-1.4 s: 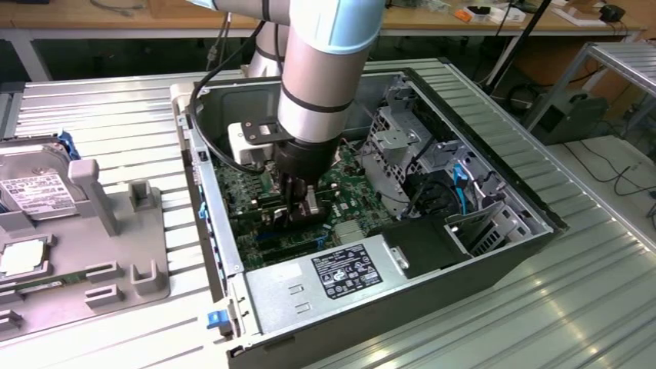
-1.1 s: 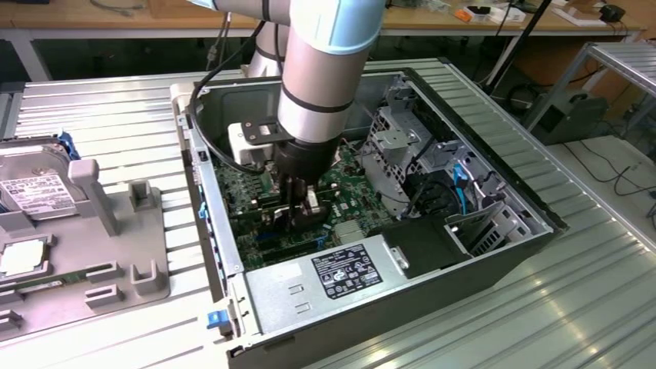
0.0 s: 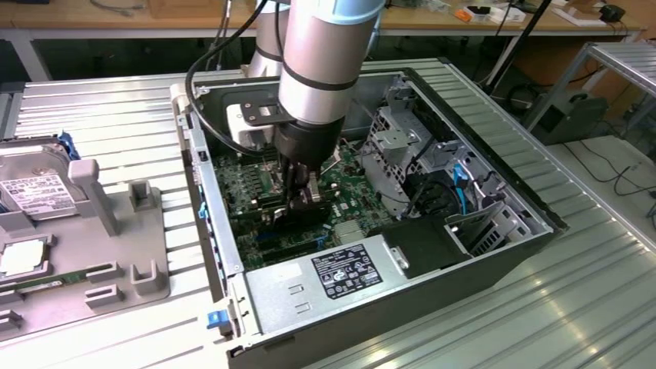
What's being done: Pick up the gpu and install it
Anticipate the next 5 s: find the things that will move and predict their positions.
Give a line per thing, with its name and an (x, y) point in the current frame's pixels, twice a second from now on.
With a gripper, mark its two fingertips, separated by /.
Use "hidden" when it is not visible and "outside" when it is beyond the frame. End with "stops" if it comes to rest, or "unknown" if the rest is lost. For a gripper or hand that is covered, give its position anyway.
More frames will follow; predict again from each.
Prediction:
robot gripper: (301, 210)/(298, 202) (301, 207)/(298, 201) (300, 206)/(298, 201) (300, 206)/(298, 201) (300, 206)/(298, 201) (298, 206)/(296, 201) (289, 209)/(287, 204) (282, 210)/(280, 204) (279, 208)/(277, 203) (276, 207)/(274, 202) (272, 206)/(270, 201)

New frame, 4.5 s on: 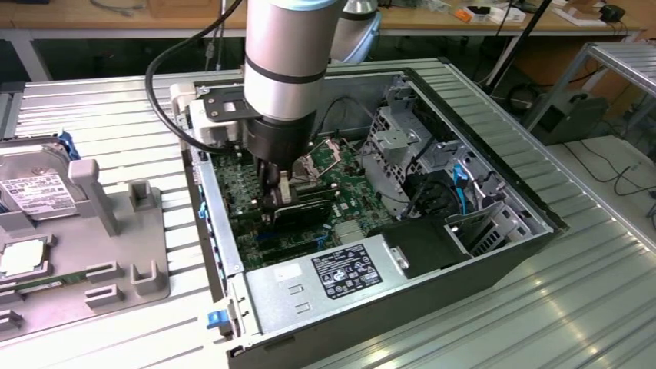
robot gripper: (276, 207)/(274, 202) (272, 206)/(270, 201) (268, 204)/(266, 199) (264, 203)/(262, 198) (261, 202)/(259, 197) (257, 202)/(255, 197) (251, 202)/(249, 197) (247, 202)/(245, 197) (243, 202)/(241, 197) stops

